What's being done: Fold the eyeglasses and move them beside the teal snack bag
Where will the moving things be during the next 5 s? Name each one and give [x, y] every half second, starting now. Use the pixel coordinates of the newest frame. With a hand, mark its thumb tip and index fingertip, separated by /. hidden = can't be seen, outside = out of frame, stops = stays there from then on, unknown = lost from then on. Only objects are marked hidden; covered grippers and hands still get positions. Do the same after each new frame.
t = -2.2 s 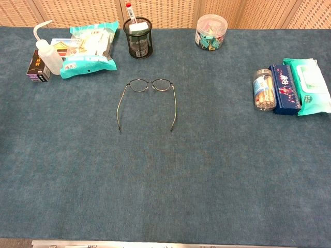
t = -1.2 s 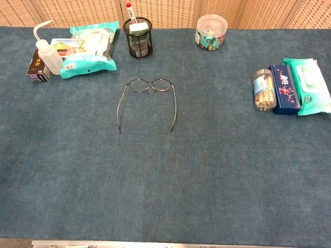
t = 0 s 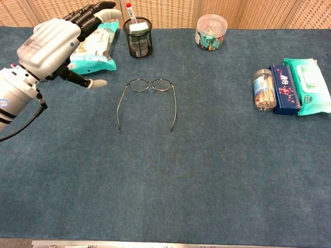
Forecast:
wire-frame eyeglasses: [148, 95] [148, 95] [148, 95] [148, 95] [148, 95] [148, 95] [148, 95] [148, 95] [148, 93] [148, 86] [149, 80]
left robot hand: [106, 83]/[121, 14] [116, 79]/[131, 17] [123, 80]/[140, 22] [134, 88]/[144, 65] [139, 99]/[148, 78] [144, 94]/[151, 88] [147, 93]/[155, 91] [147, 93]/[156, 91] [146, 92]/[155, 90] [148, 89]/[159, 84] [148, 77]/[160, 69]

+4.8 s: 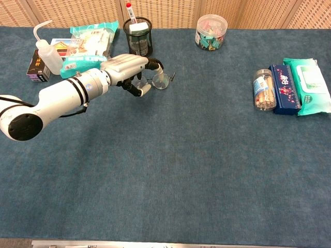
wire-frame eyeglasses: [149, 81] [148, 79] [148, 79] [148, 79] [148, 79] [148, 79] [148, 79] [147, 79] [139, 82] [126, 84] [109, 85]
left robot hand: [150, 86]/[161, 78] [144, 65]/[157, 56] [125, 48]/[136, 7] [126, 60]/[128, 12] [133, 64]/[134, 24] [130, 67]/[131, 50] [128, 70]/[127, 60] [124, 69]/[119, 62] [113, 69]/[107, 64] [99, 68]/[91, 63] [80, 67]/[71, 64]

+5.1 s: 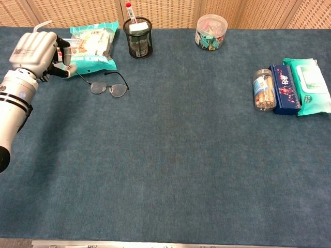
wire-frame eyeglasses: [105, 85] [93, 83] [93, 83] [93, 83] [93, 83] [93, 83] [93, 83] [94, 83] stops
left robot hand: [76, 67]/[67, 64] [61, 65]/[51, 61] [60, 62]/[55, 45] [51, 58]/[49, 30] [38, 54]/[33, 24] [42, 56]/[35, 25] [53, 54]/[47, 23] [69, 57]/[66, 26] [89, 64]/[89, 34] [101, 73]/[104, 44] [108, 79]/[113, 52]

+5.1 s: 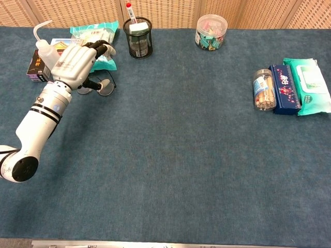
left robot hand: [109, 81]/[114, 54] [113, 85]/[121, 59] [113, 84]/[120, 58] [96, 75]/[100, 46] [77, 63]/[77, 29] [93, 52]/[96, 13] [111, 57]/[116, 21] [122, 64]/[128, 32] [113, 63]/[117, 33] [105, 64]/[106, 34] [102, 65]/[104, 37]

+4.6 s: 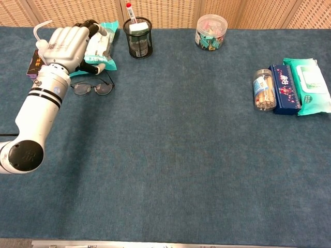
left robot hand: [104, 65]/[105, 35] [101, 65]/[103, 38] [100, 65]/[103, 40] [104, 58]/[107, 33] [105, 54]/[109, 28] [99, 60]/[101, 36] [93, 64]/[95, 41] [91, 70]/[93, 47] [89, 73]/[92, 50] [87, 67]/[90, 43] [84, 62]/[86, 40]

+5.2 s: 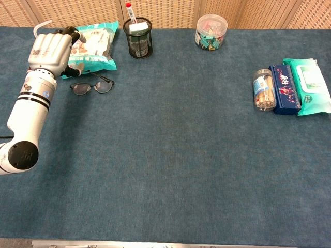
left robot hand: [82, 64]/[85, 42] [82, 70]/[86, 49] [83, 77]/[86, 56] [82, 79]/[84, 59] [78, 69]/[80, 52] [79, 75]/[87, 71] [89, 85]/[98, 84] [92, 89]/[100, 87] [92, 91]/[100, 89] stops

